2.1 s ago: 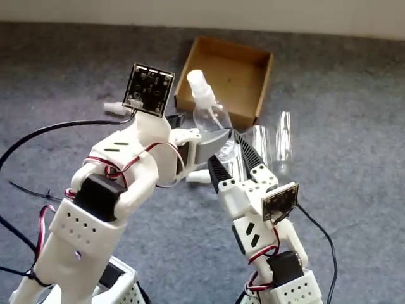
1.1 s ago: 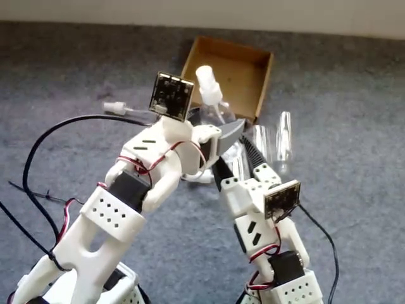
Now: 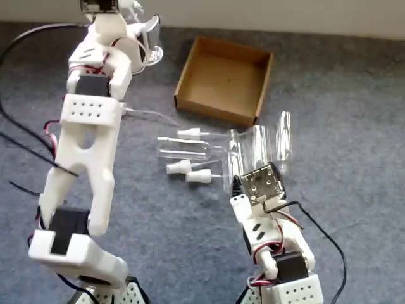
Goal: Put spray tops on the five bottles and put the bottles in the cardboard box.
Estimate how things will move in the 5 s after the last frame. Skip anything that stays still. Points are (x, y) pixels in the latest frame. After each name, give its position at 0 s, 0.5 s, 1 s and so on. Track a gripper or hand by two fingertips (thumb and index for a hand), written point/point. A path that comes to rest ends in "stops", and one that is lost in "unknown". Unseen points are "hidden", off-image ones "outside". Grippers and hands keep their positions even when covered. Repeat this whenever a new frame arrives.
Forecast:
clear bottle with white spray top: (144, 32) (148, 32) (153, 32) (149, 30) (125, 26) (182, 91) (205, 119) (202, 117) (214, 132) (221, 149) (212, 159)
left gripper: (132, 13)/(158, 15) (142, 21)/(167, 24) (148, 20)/(172, 23) (143, 16)/(168, 19) (114, 13)/(139, 14) (176, 88)/(204, 97) (198, 119)/(227, 129) (197, 118)/(226, 127) (210, 131)/(239, 142) (216, 147)/(246, 161) (208, 155)/(237, 173)
right gripper: (236, 175)/(272, 163) (236, 175)/(272, 163) (236, 174)/(272, 161) (237, 173)/(272, 160) (239, 172)/(273, 160) (248, 173)/(282, 163) (228, 173)/(272, 156) (206, 180)/(263, 151) (198, 182)/(263, 145) (197, 179)/(251, 148) (195, 179)/(231, 159)
hand on the left: outside (101, 303)/(115, 298) (126, 301)/(149, 287) (151, 299)/(184, 277) outside outside outside outside outside outside outside

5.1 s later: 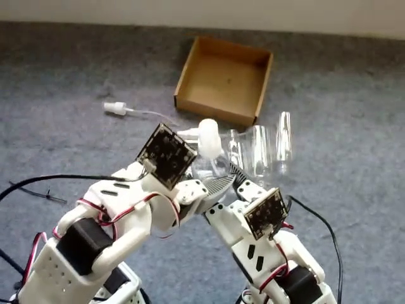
clear bottle with white spray top: (211, 161) (199, 170) (227, 152) (229, 143) (229, 135) (227, 131) (215, 147) (201, 168) hidden hidden (234, 206)
left gripper: (206, 157)/(235, 175) (195, 151)/(227, 185) (158, 147)/(202, 180) (143, 146)/(182, 168) (130, 144)/(164, 155) (118, 137)/(149, 140) (135, 125)/(164, 127) (169, 123)/(195, 128) (176, 128)/(201, 133) (183, 133)/(206, 138) (174, 134)/(196, 139)
right gripper: (195, 179)/(227, 161) (180, 178)/(215, 156) (207, 158)/(245, 151) (211, 155)/(247, 147) (214, 153)/(247, 143) (213, 155)/(245, 143) (200, 169)/(231, 155) (187, 182)/(214, 168) (189, 180)/(207, 170) (190, 179)/(200, 173) (197, 171)/(212, 160)

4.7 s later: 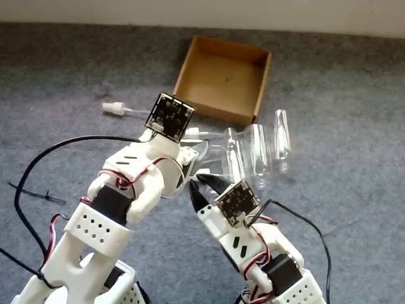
clear bottle with white spray top: hidden (234, 206) (235, 205) (235, 204) hidden (237, 184) (239, 181) (237, 183) (234, 180) (241, 152) (260, 73)
left gripper: (185, 135)/(208, 141) (166, 133)/(188, 137) (156, 131)/(178, 134) (156, 131)/(178, 134) (156, 131)/(178, 134) (155, 131)/(177, 135) (155, 131)/(177, 135) (155, 133)/(177, 137) (150, 134)/(172, 138) (141, 138)/(163, 141) (133, 158)/(153, 161)
right gripper: (190, 179)/(197, 174) (201, 166)/(222, 150) (206, 174)/(240, 155) (208, 180)/(244, 158) (208, 183)/(246, 159) (206, 179)/(251, 151) (205, 174)/(253, 147) (204, 179)/(241, 159) (202, 174)/(230, 159) (209, 144)/(238, 132) (235, 64)/(263, 57)

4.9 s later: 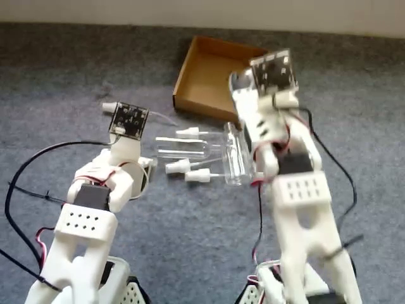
clear bottle with white spray top: (259, 81) (263, 41) (263, 48) (264, 53) (264, 54) (268, 54) (266, 53) hidden hidden (259, 53) (259, 53)
left gripper: (135, 156)/(156, 159) (123, 168)/(142, 170) stops
right gripper: (232, 75)/(261, 67) (244, 22)/(270, 19) (246, 31)/(270, 27) (245, 41)/(270, 36) (247, 44)/(273, 38) (249, 46)/(286, 40) (247, 47)/(290, 40) (245, 36)/(292, 27) (245, 21)/(294, 11) outside outside
hand on the right: outside (385, 287)/(402, 298) (370, 286)/(395, 292) (355, 288)/(383, 291) (350, 290)/(378, 279) (340, 296)/(373, 277) (345, 297)/(371, 288) outside outside outside outside

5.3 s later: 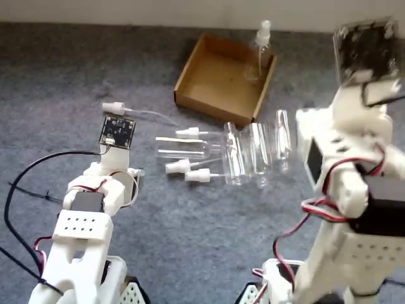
clear plastic bottle: (283, 141) (283, 141) (283, 141) (284, 142) (293, 150) (317, 176) (316, 196) (315, 207) stops
right gripper: (308, 108)/(354, 105) (291, 179)/(321, 176) (272, 151)/(303, 141) (268, 136)/(300, 124) (282, 148)/(311, 142) (310, 163)/(345, 173) (312, 176)/(345, 183) (318, 176)/(349, 176) (329, 165)/(351, 154) (327, 194)/(317, 164) (325, 212)/(307, 170)

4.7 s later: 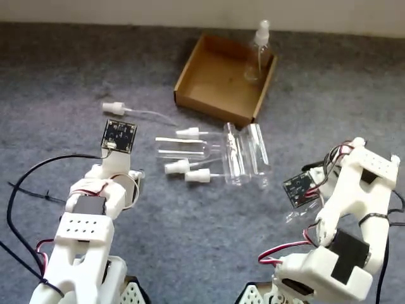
clear plastic bottle: (315, 205) (315, 206) (308, 211) (298, 202) (289, 194) (281, 187) (281, 186) (281, 186) (281, 186) (266, 180) (256, 167)
white spray top with tube: (127, 111) (127, 111) (127, 111) (127, 111) (127, 111) (127, 111) (127, 111) (128, 111) (127, 115) (83, 95) hidden
left gripper: (125, 170)/(144, 172) (125, 170)/(144, 172) (125, 170)/(144, 172) (100, 162)/(119, 162) (75, 154)/(95, 151) (63, 134)/(84, 125) (90, 117)/(109, 101) (102, 117)/(121, 98) (109, 115)/(121, 103) (72, 88)/(82, 80) (64, 123)/(78, 119)
right gripper: (326, 206)/(303, 168) (324, 217)/(310, 171) (310, 227)/(312, 196) (294, 218)/(305, 191) (279, 210)/(299, 185) (266, 202)/(293, 181) (265, 202)/(293, 181) (265, 202)/(293, 181) (265, 202)/(293, 181) (251, 195)/(279, 177) (243, 174)/(272, 164)

